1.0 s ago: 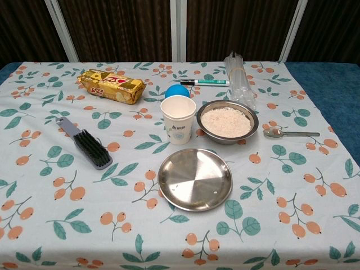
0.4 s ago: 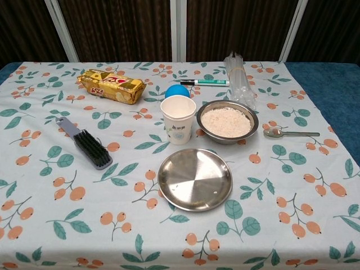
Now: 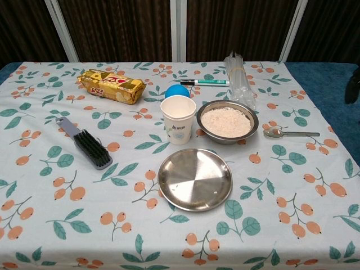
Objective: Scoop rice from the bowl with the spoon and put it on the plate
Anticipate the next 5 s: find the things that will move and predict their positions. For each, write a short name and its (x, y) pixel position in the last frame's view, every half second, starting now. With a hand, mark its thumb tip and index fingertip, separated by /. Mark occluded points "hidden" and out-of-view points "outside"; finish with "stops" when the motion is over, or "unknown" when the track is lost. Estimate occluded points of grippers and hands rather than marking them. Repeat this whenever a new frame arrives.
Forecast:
metal spoon: (289, 133) (289, 133) (289, 133) (289, 133) (289, 134) (282, 127) (265, 112) (242, 110) (237, 113) (239, 109) (254, 90)
five-fingered robot hand: (359, 117)/(349, 102) (314, 133)/(305, 120) (300, 139)/(295, 129) (300, 139)/(295, 131) (300, 139)/(295, 132) (293, 131)/(288, 125) (277, 112)/(271, 108) (255, 106)/(249, 104) (247, 108)/(243, 107) (249, 105)/(245, 103) (267, 88)/(261, 85)

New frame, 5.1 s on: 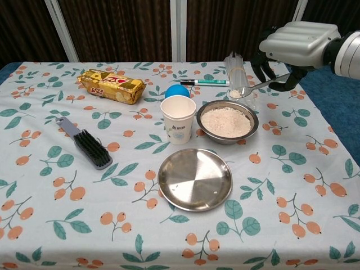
metal spoon: (256, 87) (221, 80) (189, 90) (185, 89) (184, 83) (184, 84) (184, 96) (187, 130) (190, 169) (190, 177) (190, 177)
five-fingered robot hand: (270, 85)/(264, 81) (234, 77)/(228, 74) (202, 81)/(196, 80) (194, 75)/(186, 76) (193, 69)/(185, 70) (193, 71)/(185, 73) (196, 83)/(188, 83) (204, 122)/(197, 118) (205, 160)/(198, 156) (214, 148)/(186, 134) outside

